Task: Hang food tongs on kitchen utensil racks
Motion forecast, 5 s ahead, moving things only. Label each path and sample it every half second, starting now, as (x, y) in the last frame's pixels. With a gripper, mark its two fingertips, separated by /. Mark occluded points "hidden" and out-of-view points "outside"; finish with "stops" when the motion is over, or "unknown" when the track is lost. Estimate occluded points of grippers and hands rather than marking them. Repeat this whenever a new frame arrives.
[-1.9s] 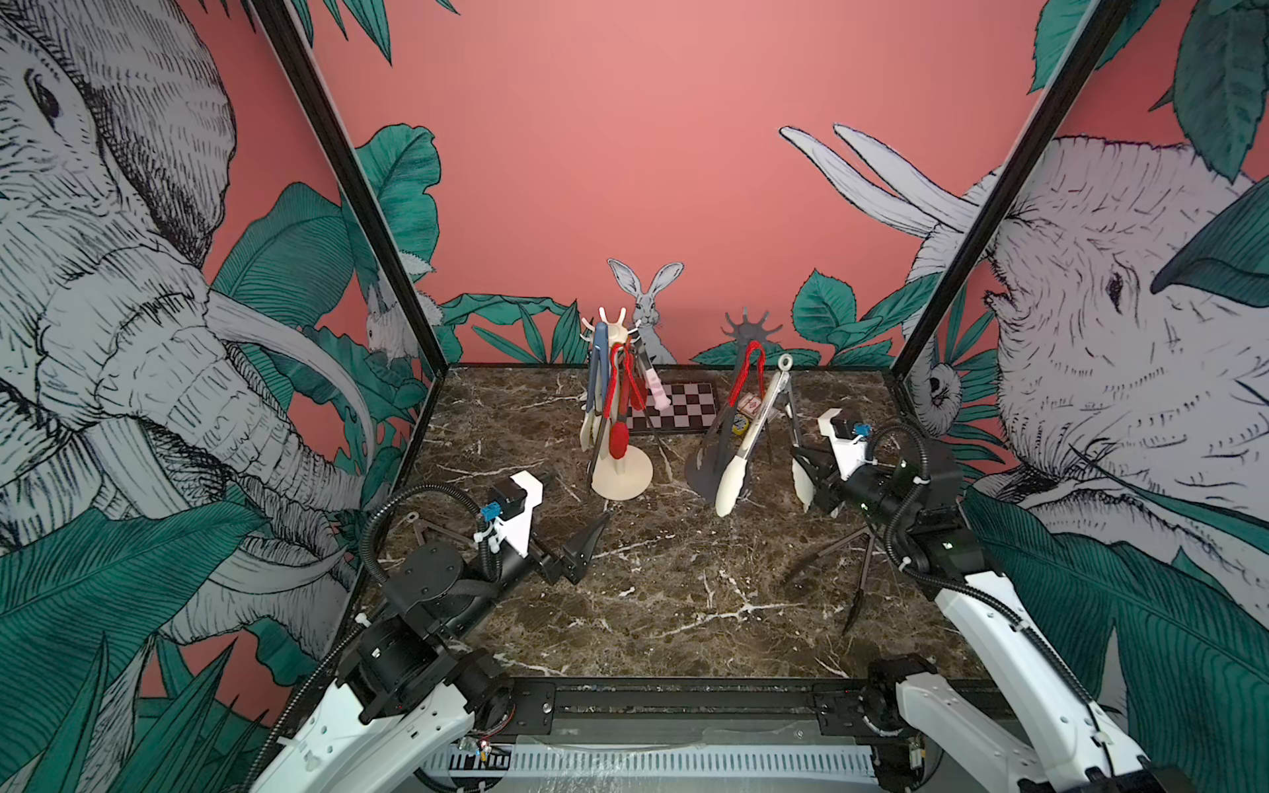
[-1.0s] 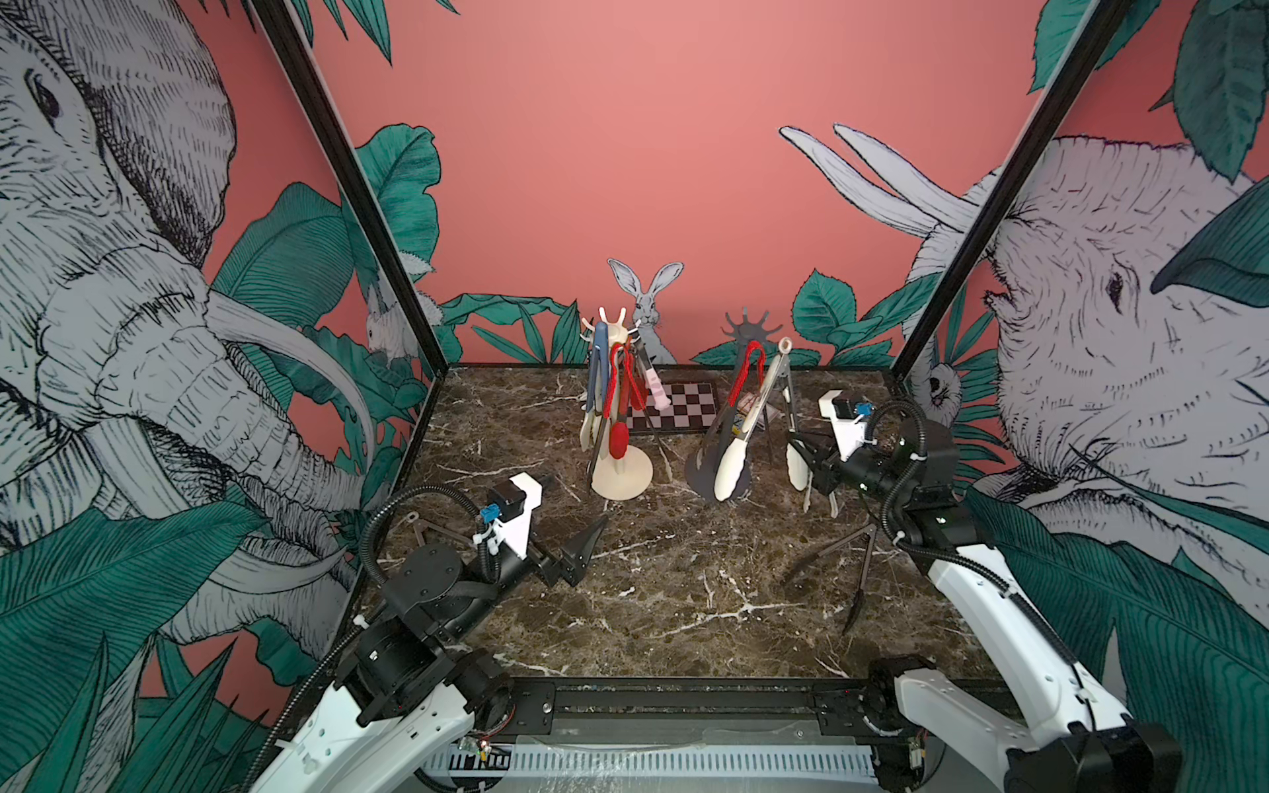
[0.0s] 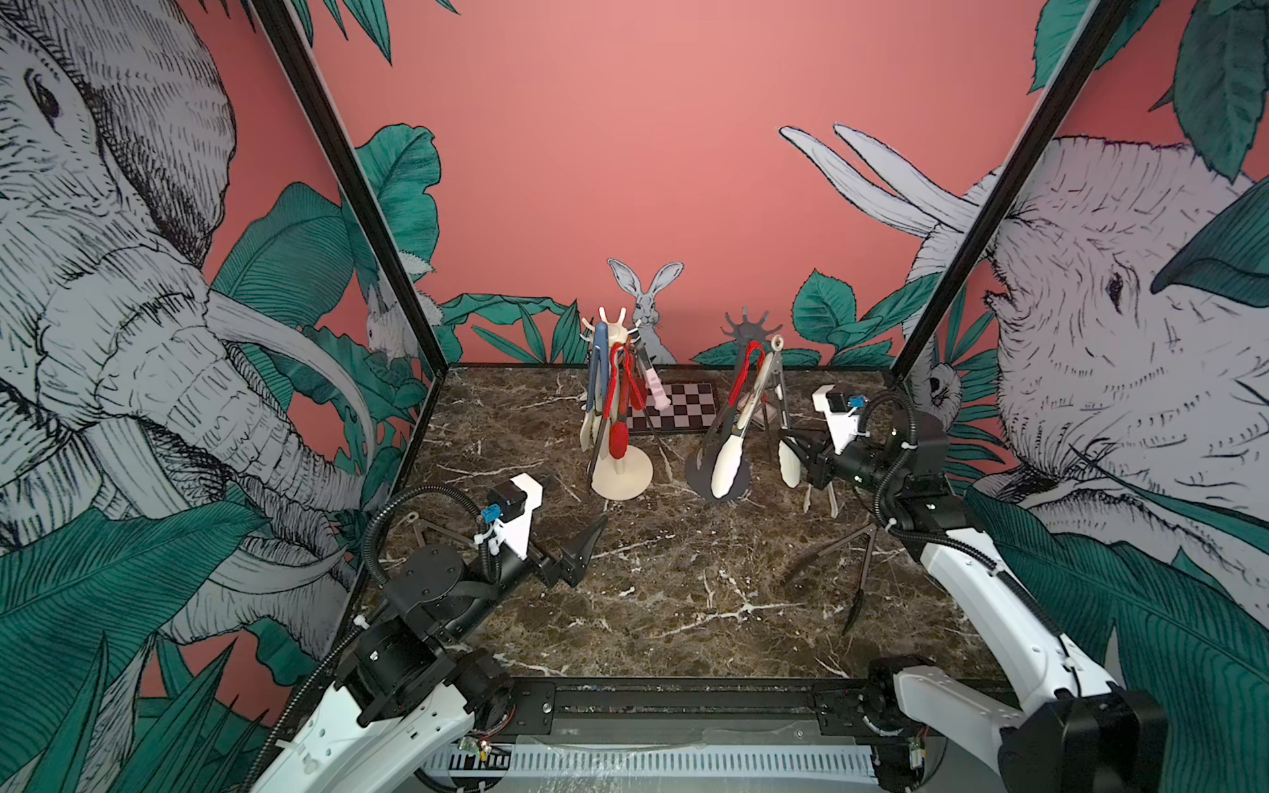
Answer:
left gripper: (609, 515)/(599, 515) (608, 516)/(598, 516) (606, 518)/(596, 518) (605, 520)/(595, 520) (604, 520)/(594, 520) (603, 521)/(593, 521) (605, 519)/(595, 519) (609, 514)/(599, 514) (613, 510)/(603, 510) (615, 488)/(605, 488) (619, 500)/(609, 500)
right gripper: (779, 436)/(787, 430) (777, 436)/(785, 430) (777, 436)/(785, 430) (777, 437)/(786, 430) (773, 441)/(788, 427) (769, 445)/(790, 425) (775, 438)/(802, 419) (787, 425)/(819, 411) (799, 412)/(837, 402) (821, 470)/(857, 456) (817, 500)/(841, 488)

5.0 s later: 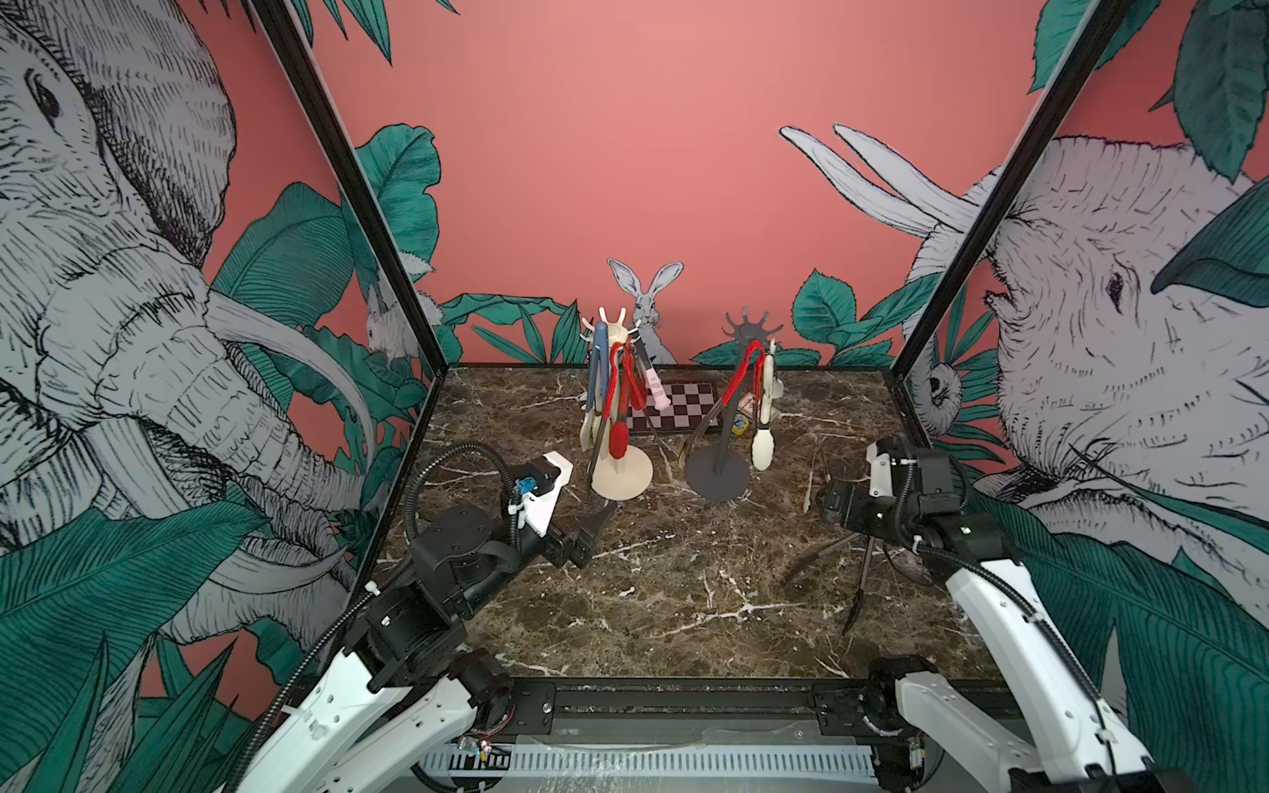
right gripper: (817, 500)/(841, 488) (811, 498)/(837, 492) (808, 491)/(837, 487) (805, 485)/(836, 483) (803, 482)/(835, 482) (800, 482)/(834, 482) (799, 483)/(832, 483) (799, 486)/(831, 486) (805, 488)/(817, 488) stops

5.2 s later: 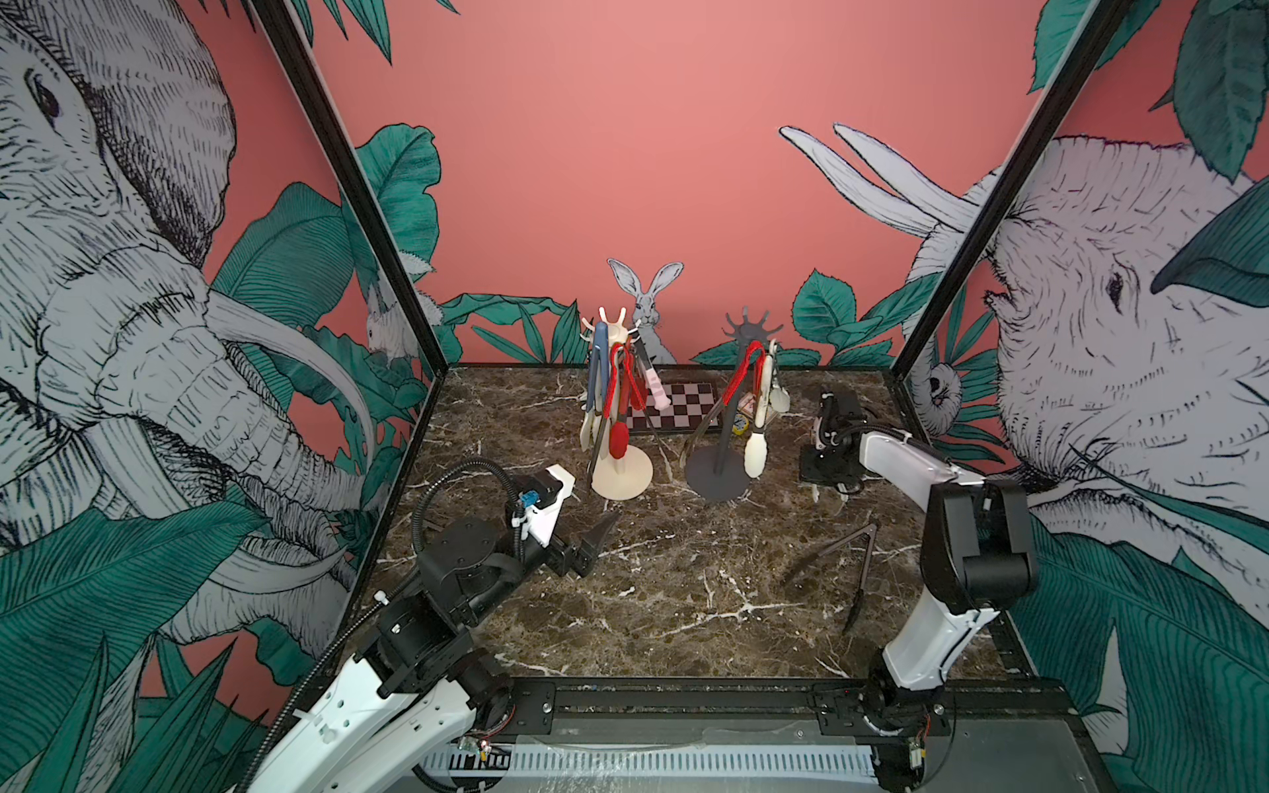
small steel tongs with white tips: (825, 466) (826, 447) (822, 425) (817, 409) (815, 399) (815, 385) (814, 375) (811, 370) (808, 366) stops
right gripper: (809, 476)/(819, 476) (811, 461)/(821, 459) (810, 442)/(818, 439) (807, 428)/(815, 424) (802, 419)/(810, 415) (802, 405)/(810, 401) (802, 395)/(810, 391) (799, 392)/(807, 388) (797, 388)/(805, 384) stops

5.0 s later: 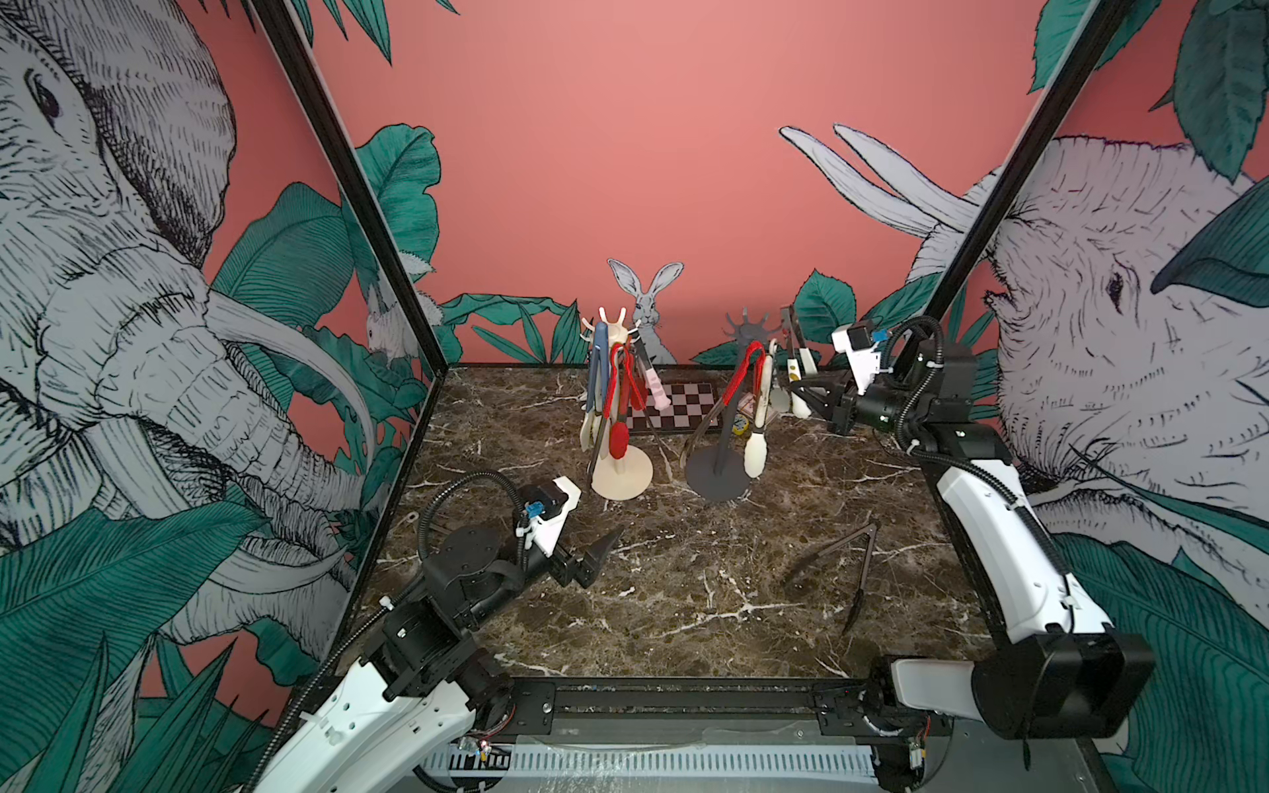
left gripper: (623, 525)/(613, 525) (623, 527)/(613, 527) (623, 527)/(613, 527) (623, 527)/(613, 527) (623, 527)/(613, 527) (620, 526)/(610, 526) (615, 523)/(605, 523) (600, 512)/(591, 512) (574, 510)/(562, 500) (545, 520)/(522, 497) (531, 529)/(502, 510)
right gripper: (789, 387)/(797, 383) (785, 388)/(793, 384) (782, 391)/(790, 387) (781, 395)/(789, 391) (779, 400)/(789, 395) (778, 412)/(794, 399) (785, 416)/(807, 398) (804, 418)/(838, 400) (811, 427)/(850, 407) (795, 447)/(829, 423) (770, 460)/(801, 438)

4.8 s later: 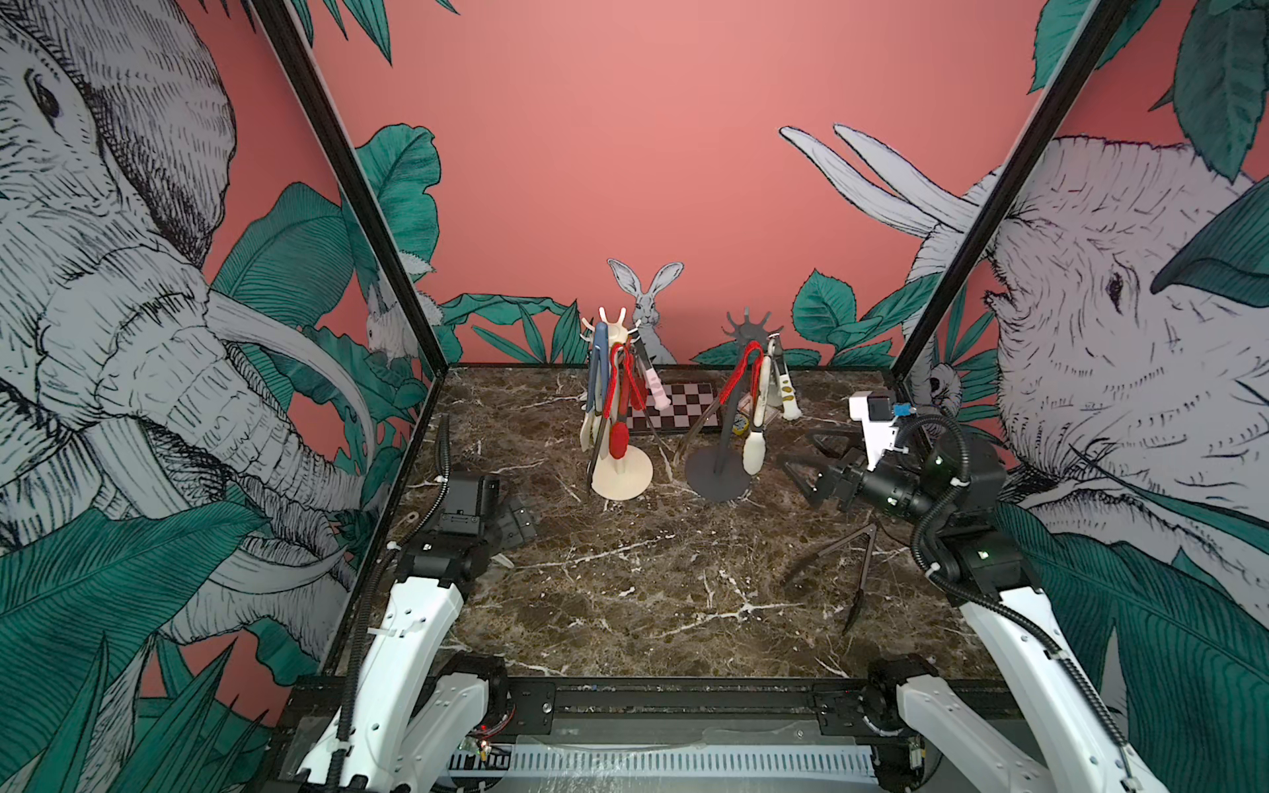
long cream tongs with ring: (454, 557) (454, 557) (454, 557) (454, 557) (454, 557) (454, 556) (452, 550) (453, 517) (453, 478) (460, 436) (490, 387)
left gripper: (539, 527)/(512, 506) (519, 532)/(488, 517) (502, 534)/(468, 528) (497, 529)/(459, 540) (491, 525)/(454, 546) (487, 524)/(454, 548) (481, 528)/(464, 542) (480, 509)/(468, 519) (481, 484)/(470, 490) (487, 451)/(477, 455) (512, 387)/(500, 391)
right gripper: (779, 458)/(811, 434) (757, 464)/(785, 443) (741, 468)/(766, 448) stops

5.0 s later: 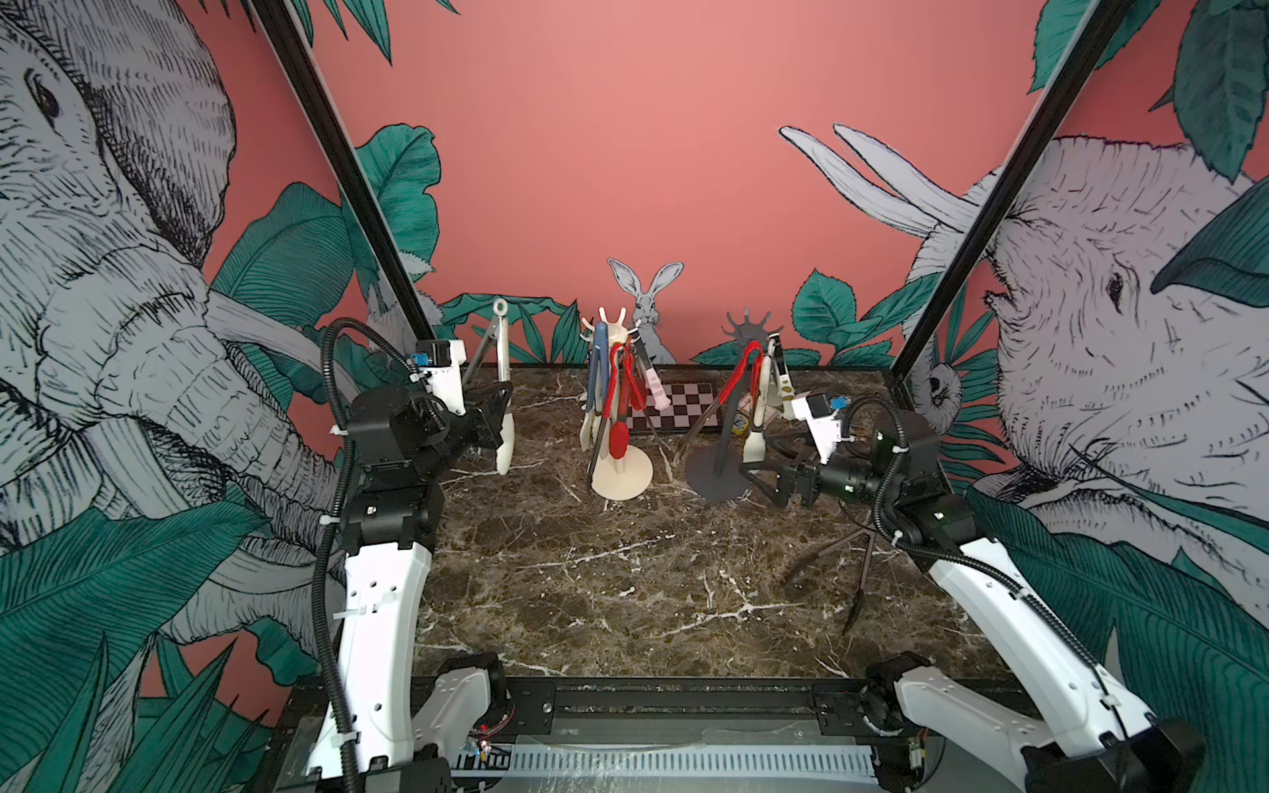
long cream tongs with ring: (490, 387) (508, 373) (552, 368) (601, 368) (626, 369) (630, 369) (634, 369) (648, 356) (675, 324) (696, 324) (706, 337)
left gripper: (512, 387)/(500, 391) (527, 379)/(515, 383) (568, 377)/(556, 377) (616, 377)/(605, 374) (644, 377)/(634, 372) (647, 377)/(637, 372) (650, 377)/(640, 371) (663, 365)/(653, 359) (689, 335)/(679, 329) (708, 335)/(698, 329) (716, 347)/(706, 341)

